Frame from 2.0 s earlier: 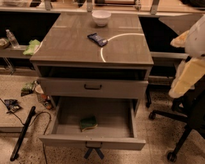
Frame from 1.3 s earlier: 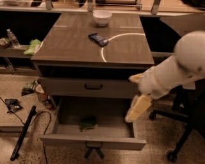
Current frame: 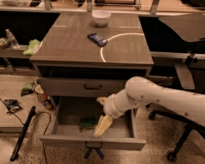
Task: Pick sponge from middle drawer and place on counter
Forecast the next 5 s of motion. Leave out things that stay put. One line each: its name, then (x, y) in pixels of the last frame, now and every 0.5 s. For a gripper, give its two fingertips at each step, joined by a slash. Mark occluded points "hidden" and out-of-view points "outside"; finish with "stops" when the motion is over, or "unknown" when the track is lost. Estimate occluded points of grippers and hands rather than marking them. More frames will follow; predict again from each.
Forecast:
white gripper with yellow fingers: (96, 135)/(97, 100) (86, 136)/(86, 105) (83, 135)/(83, 106) (83, 134)/(84, 105) (83, 132)/(84, 106) (84, 130)/(84, 107) (86, 133)/(85, 106) (85, 131)/(84, 112) (85, 130)/(84, 115) (85, 130)/(85, 117) (86, 127)/(88, 115)

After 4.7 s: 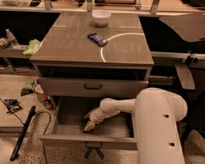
green and yellow sponge: (89, 124) (92, 120) (95, 118) (97, 116) (98, 115) (100, 107) (108, 96) (109, 91) (112, 76) (111, 56) (110, 43)
white gripper with yellow fingers: (85, 130)/(85, 118) (87, 126)/(90, 113) (89, 123)/(94, 109) (90, 122)/(96, 107) (92, 121)/(98, 106) (93, 114)/(99, 97) (101, 104)/(107, 85) (101, 99)/(107, 80) (104, 83)/(110, 66) (104, 63)/(108, 46) (102, 50)/(106, 33)

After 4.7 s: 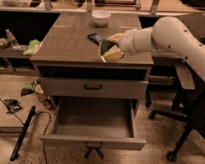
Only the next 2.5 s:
green and yellow sponge: (111, 49) (109, 39) (109, 39) (110, 43) (111, 47) (111, 47)
white gripper with yellow fingers: (103, 56)/(107, 39) (101, 47)/(106, 30) (102, 45)/(108, 26) (103, 48)/(112, 25) (105, 51)/(116, 24) (111, 55)/(127, 22)

